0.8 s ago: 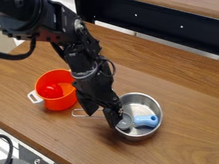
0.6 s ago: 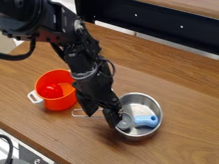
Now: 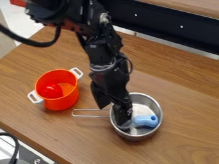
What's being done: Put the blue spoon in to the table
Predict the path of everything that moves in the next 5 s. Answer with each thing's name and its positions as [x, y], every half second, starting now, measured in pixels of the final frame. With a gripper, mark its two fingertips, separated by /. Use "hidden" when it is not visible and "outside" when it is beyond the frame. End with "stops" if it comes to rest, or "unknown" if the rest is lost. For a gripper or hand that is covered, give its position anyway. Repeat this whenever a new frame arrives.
blue-handled spoon with grey bowl: [137, 121] [137, 121] [136, 120] [136, 119] [135, 114] [133, 106] [131, 98] [133, 79] [124, 61] [120, 53] [121, 52]
black robot gripper: [101, 109]/[120, 125] [126, 109]/[139, 129] [133, 114]/[141, 129] [139, 120]/[144, 130] [141, 119]/[144, 126] [139, 109]/[142, 116] [137, 99]/[140, 106] [138, 79]/[142, 85] [124, 61]/[132, 64] [117, 53]/[128, 55] [113, 50]/[130, 53]

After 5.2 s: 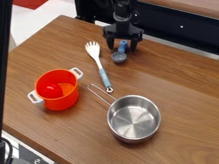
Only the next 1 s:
black robot gripper: [111, 49]/[132, 51] [102, 49]/[124, 52] [93, 48]/[116, 52]

